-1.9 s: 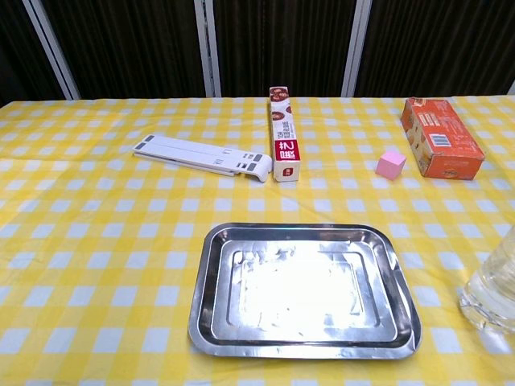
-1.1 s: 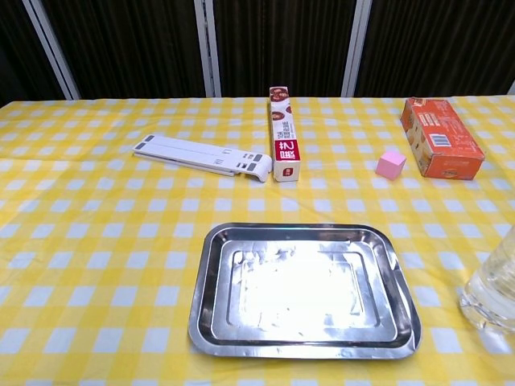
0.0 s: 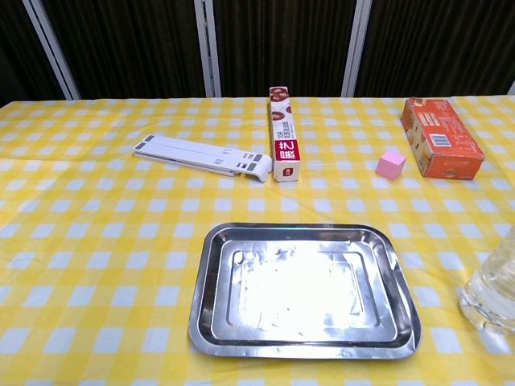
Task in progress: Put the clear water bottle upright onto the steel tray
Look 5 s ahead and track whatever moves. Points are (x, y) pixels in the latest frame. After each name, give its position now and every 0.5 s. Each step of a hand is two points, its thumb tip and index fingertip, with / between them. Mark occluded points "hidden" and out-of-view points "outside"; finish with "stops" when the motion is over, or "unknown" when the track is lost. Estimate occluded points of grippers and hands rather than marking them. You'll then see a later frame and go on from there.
clear water bottle: (505, 265) (505, 265) (504, 256) (502, 234) (469, 170) (440, 108) (459, 16) (463, 90) (469, 57) (482, 54) (429, 163)
right robot hand: outside (513, 277)/(482, 206) (489, 281)/(459, 229) (484, 230)/(480, 213) (419, 186)/(418, 170) (385, 121)/(385, 109) outside (416, 96)/(415, 84) (435, 24)/(438, 14) (446, 22)/(444, 5) (377, 177)/(376, 160)

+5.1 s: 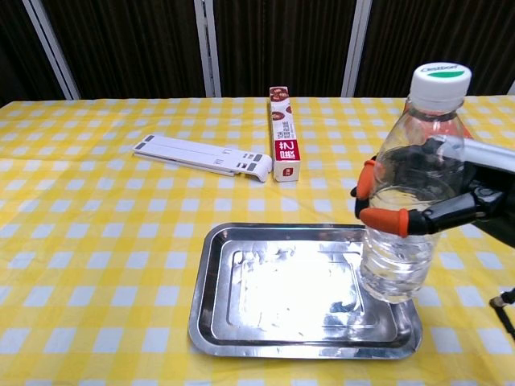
clear water bottle: (415, 190) (472, 161) (500, 170) (422, 141) (370, 135) hidden (407, 192) (315, 222) (315, 198) (316, 219) (311, 228)
right robot hand: (360, 215)/(359, 198) (420, 178)/(421, 162) (484, 153)/(481, 138) (367, 168)/(368, 152) (311, 166)/(315, 150) outside (355, 221)/(355, 203) (266, 250)/(270, 230) (266, 211)/(275, 196) (268, 226)/(277, 210) (265, 240)/(272, 221)

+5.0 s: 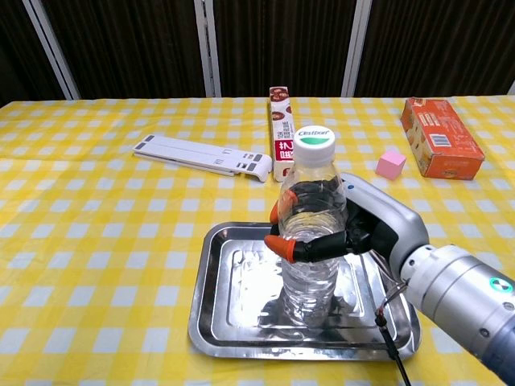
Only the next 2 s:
clear water bottle: (311, 228) (318, 228) (332, 224) stops
right robot hand: (265, 240)/(272, 221) (270, 264)/(270, 195) (382, 257)/(360, 185) (493, 262)/(454, 188) (513, 237)/(504, 166)

